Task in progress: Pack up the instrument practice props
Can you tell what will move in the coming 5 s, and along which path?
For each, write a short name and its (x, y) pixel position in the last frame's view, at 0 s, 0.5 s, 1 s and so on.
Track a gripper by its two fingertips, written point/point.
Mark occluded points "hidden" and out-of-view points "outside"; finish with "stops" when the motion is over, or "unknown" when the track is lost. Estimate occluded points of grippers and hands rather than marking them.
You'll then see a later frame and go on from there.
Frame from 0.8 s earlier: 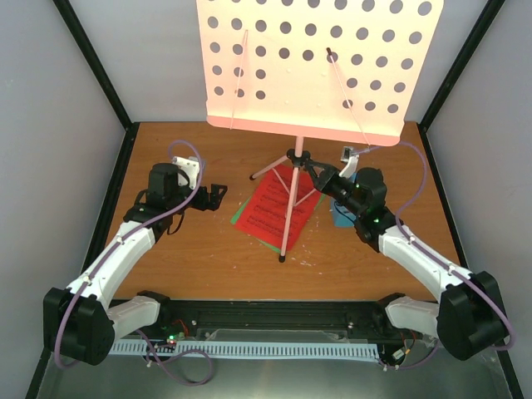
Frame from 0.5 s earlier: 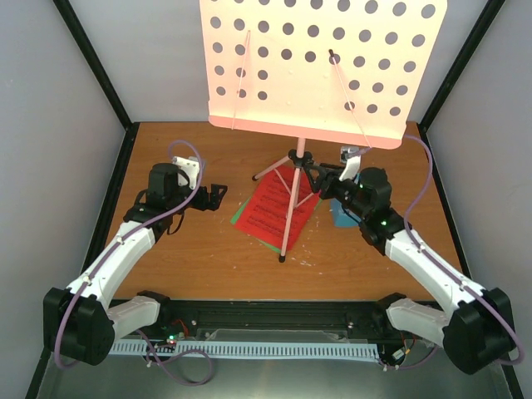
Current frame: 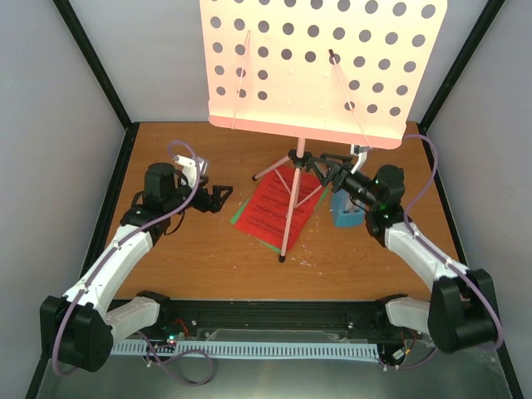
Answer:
pink music stand: (314, 102) (314, 102) (314, 102) (313, 102) (304, 107) (308, 107) (301, 120) (300, 134) stops
robot's left gripper: (208, 179)/(232, 189) (269, 193)/(281, 205) (286, 187)/(297, 197) (298, 192)/(299, 194) (291, 193)/(293, 195) (287, 184)/(289, 187) (278, 208)/(280, 211) (274, 214)/(279, 226) (270, 209)/(283, 235) (284, 203)/(296, 226) (293, 204)/(301, 221)
robot's right gripper: (310, 159)/(321, 156) (302, 139)/(306, 130) (297, 133)/(300, 124) (295, 136)/(296, 131) (288, 142)/(290, 137) (285, 146)/(287, 142) (275, 173)/(278, 168) (277, 187)/(279, 182) (276, 189)/(279, 185) (279, 187)/(282, 182) (284, 184)/(287, 180)

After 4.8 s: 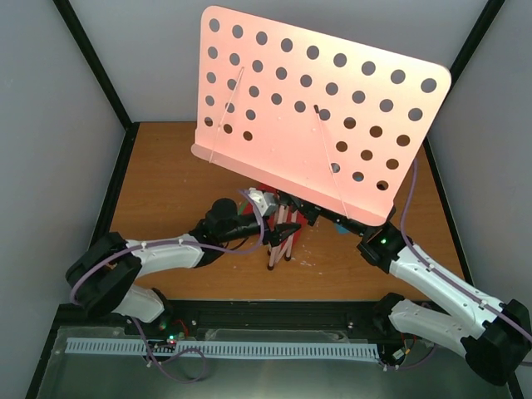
pink music stand: (310, 133) (289, 134) (267, 136) (246, 144) (224, 158) (204, 170) (198, 174) (195, 171) (198, 167) (202, 173) (206, 177)
robot's left gripper: (289, 202)/(300, 223) (294, 207)/(300, 219) (268, 214)/(277, 222) (243, 228)/(253, 230) (236, 234)/(245, 233) (225, 235)/(235, 231) (217, 234)/(226, 228) (215, 227)/(225, 222) (215, 222)/(225, 217) (214, 218)/(227, 213) (208, 208)/(230, 202)
robot's right gripper: (282, 186)/(285, 181) (287, 181)/(290, 177) (261, 171)/(264, 169) (237, 181)/(241, 180) (233, 186)/(244, 182) (268, 189)/(286, 183) (316, 200)/(343, 194) (325, 209)/(353, 207) (324, 215)/(351, 213) (319, 221)/(344, 219) (319, 221)/(344, 219)

